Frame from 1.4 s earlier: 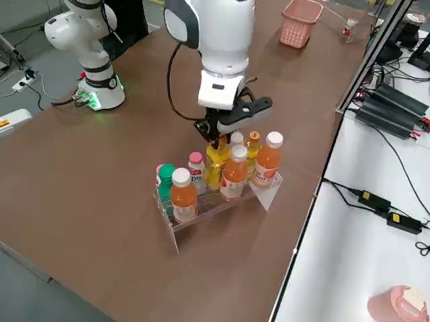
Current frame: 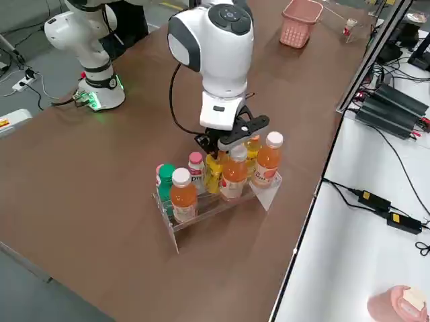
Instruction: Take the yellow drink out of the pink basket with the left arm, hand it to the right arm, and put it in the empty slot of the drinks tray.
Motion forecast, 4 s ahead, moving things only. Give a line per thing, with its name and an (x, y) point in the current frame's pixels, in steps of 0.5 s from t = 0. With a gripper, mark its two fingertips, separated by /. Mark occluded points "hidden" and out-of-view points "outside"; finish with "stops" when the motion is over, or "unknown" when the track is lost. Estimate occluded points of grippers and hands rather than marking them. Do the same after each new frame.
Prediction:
robot's right gripper: (215, 156)/(225, 151) (215, 158)/(225, 153) (211, 158)/(230, 149) (208, 142)/(235, 127) (220, 90)/(244, 75) (252, 47)/(265, 34) (227, 34)/(244, 20) (219, 40)/(235, 27) (213, 44)/(230, 31)

